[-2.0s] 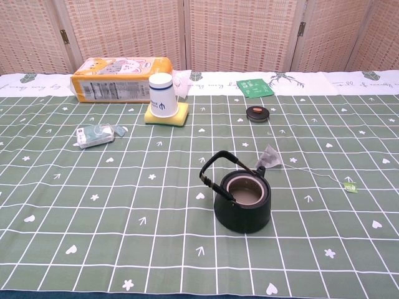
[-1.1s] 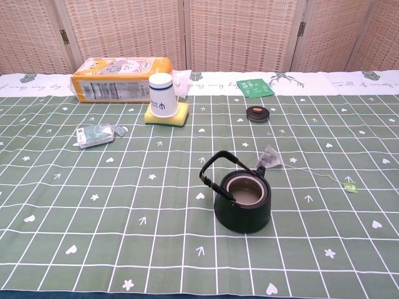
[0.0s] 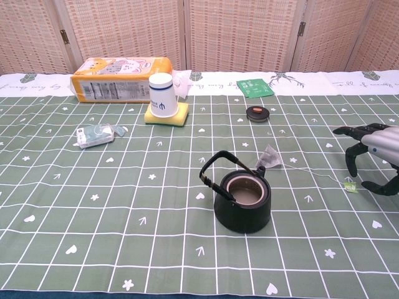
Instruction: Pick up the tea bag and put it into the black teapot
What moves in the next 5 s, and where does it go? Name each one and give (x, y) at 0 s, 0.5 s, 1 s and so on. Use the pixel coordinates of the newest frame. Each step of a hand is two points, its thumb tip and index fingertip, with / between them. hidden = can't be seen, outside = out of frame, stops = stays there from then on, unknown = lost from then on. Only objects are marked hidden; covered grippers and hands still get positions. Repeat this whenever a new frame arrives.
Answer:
pyramid tea bag: (269, 158) (269, 158) (269, 158) (269, 158) (269, 158) (269, 158) (331, 160) (241, 122) (285, 132) (212, 130) (263, 160)
right robot hand: (362, 184)/(354, 176) (359, 190)/(352, 181) (356, 190)/(350, 183) (352, 191)/(350, 185) (351, 191)/(353, 186) (346, 149)/(348, 143) (319, 85)/(322, 79) (281, 45)/(286, 38) (257, 22)/(262, 15) (251, 41)/(256, 34) (251, 65)/(255, 59)

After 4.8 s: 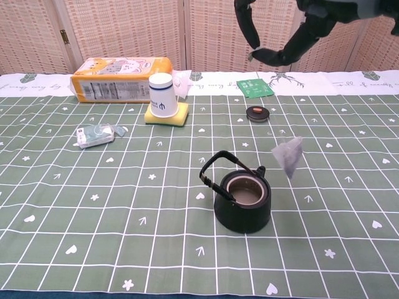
pyramid tea bag: (289, 155) (225, 168) (239, 180) (250, 189) (250, 189) (250, 189) (250, 189) (250, 189) (250, 189) (250, 189) (248, 191)
right robot hand: (252, 54)/(256, 47) (249, 82)/(252, 75) (259, 99)/(262, 93) (268, 122)/(271, 116) (304, 160)/(306, 154) (349, 191)/(311, 157) (339, 179)/(286, 138) (318, 165)/(263, 130) (307, 190)/(267, 174) (303, 206)/(265, 190) (289, 213)/(254, 196)

